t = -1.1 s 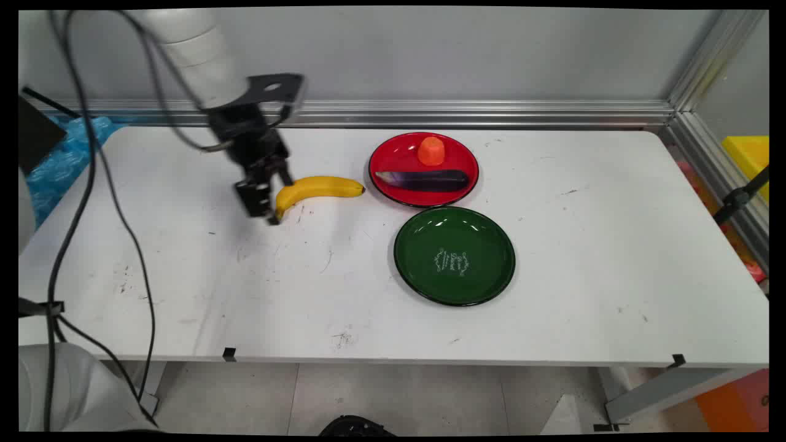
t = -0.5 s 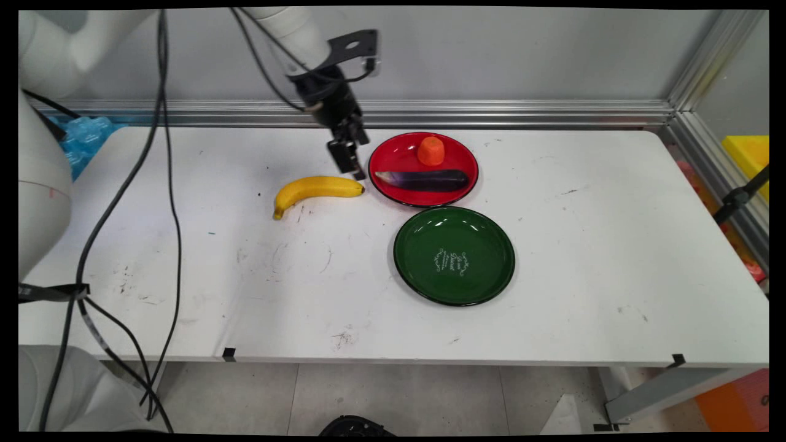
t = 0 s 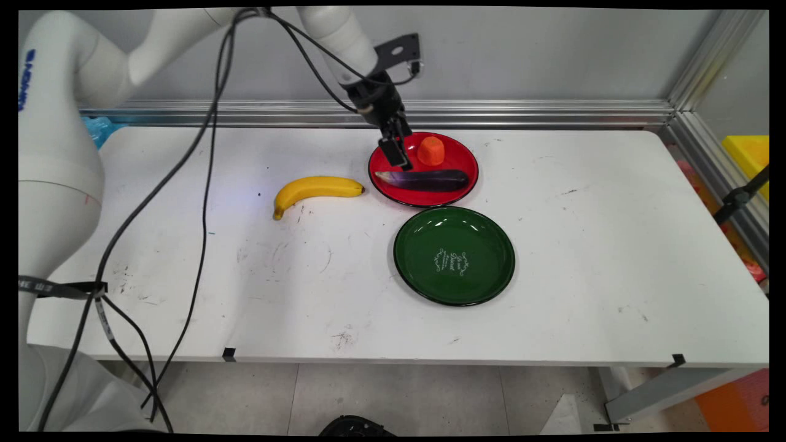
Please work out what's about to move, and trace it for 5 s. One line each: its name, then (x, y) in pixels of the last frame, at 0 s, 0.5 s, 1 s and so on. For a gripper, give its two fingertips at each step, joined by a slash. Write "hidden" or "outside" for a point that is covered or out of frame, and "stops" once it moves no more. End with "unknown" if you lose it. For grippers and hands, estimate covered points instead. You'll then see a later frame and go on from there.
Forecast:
purple eggplant: (425, 180) (425, 180) (425, 180) (431, 175) (432, 162) (419, 158) (383, 182) (363, 195) (343, 207) (344, 213) (345, 216)
black robot gripper: (408, 168)/(409, 135) (416, 177)/(420, 152) (425, 185)/(431, 170) (432, 181)/(437, 169) (434, 165)/(438, 154) (421, 162)/(425, 151) (381, 185)/(388, 174) (360, 198)/(368, 187) (340, 211)/(348, 200) (341, 215)/(349, 205) (341, 221)/(354, 200)

